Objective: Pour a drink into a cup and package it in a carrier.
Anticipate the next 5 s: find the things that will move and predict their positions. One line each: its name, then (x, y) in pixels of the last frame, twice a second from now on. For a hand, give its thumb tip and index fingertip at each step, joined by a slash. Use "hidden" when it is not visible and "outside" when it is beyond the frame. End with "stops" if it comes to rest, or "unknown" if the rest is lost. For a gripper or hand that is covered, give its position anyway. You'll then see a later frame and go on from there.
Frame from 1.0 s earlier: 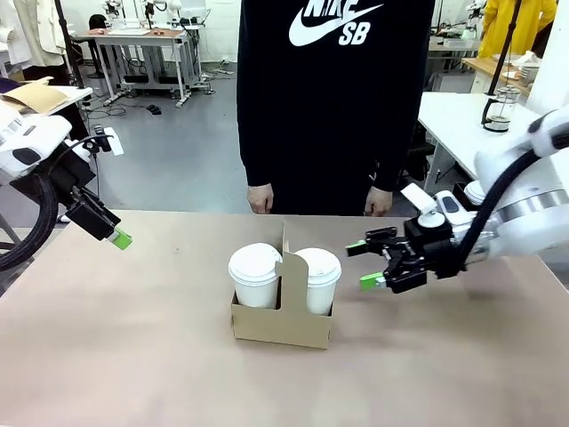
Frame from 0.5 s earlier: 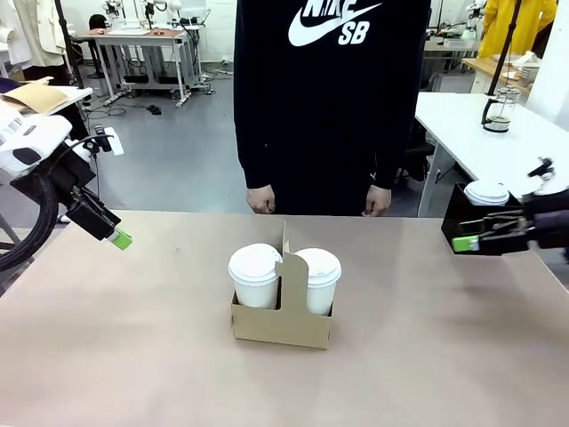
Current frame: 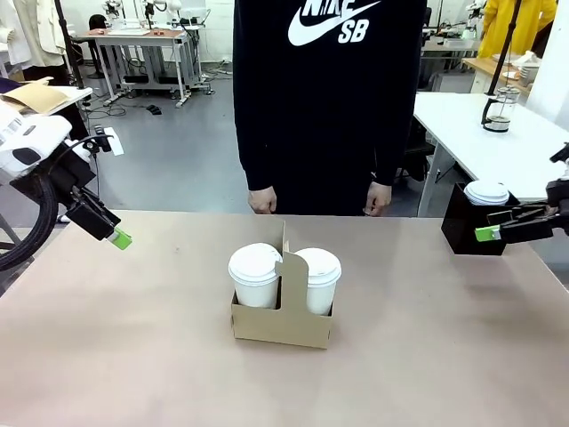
brown cardboard cup carrier: (283, 301) (283, 301) (283, 301) (284, 296) (297, 256) (366, 170) (455, 126) (512, 118) (530, 122) stops
white lidded paper cup: (256, 282) (256, 282) (256, 282) (257, 276) (275, 237) (358, 159) (450, 116) (496, 110) (517, 116) stops
white lidded paper cup: (315, 286) (315, 286) (315, 286) (315, 281) (325, 240) (349, 179) hidden (528, 108) hidden hidden hidden
hand on the left: (273, 211)/(268, 213) (275, 209)/(271, 212) (291, 204)/(289, 213) (301, 234)/(277, 243) (309, 198)/(302, 205) (382, 120)/(375, 127) (474, 81)/(469, 86) (531, 77)/(532, 82) (550, 87)/(559, 90) (501, 116)/(496, 126) (406, 172)/(396, 178)
hand on the right: (366, 211)/(368, 214) (367, 211)/(369, 214) (368, 208)/(368, 212) (369, 195)/(366, 200) (358, 173)/(357, 180) outside outside outside outside outside outside

